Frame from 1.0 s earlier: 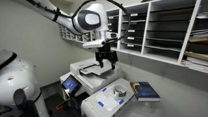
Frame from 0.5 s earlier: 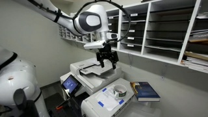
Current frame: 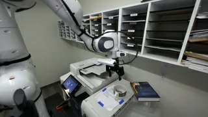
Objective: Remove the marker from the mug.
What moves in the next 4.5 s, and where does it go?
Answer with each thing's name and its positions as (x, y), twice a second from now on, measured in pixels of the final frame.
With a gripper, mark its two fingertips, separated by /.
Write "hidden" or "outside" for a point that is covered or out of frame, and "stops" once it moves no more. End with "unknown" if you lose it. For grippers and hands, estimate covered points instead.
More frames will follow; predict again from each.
marker with red cap: (120, 92) (120, 92) (120, 92) (120, 92) (120, 92) (119, 89) (113, 88) (104, 96) (102, 101) (104, 103)
gripper: (120, 80)/(111, 77) (122, 87)/(116, 85) (120, 91)/(116, 89) (120, 90)/(116, 87) (118, 92)/(115, 90) (118, 90)/(116, 89) (112, 83)/(111, 83) (100, 94)/(100, 94) (100, 101)/(101, 100) (102, 101)/(103, 100)

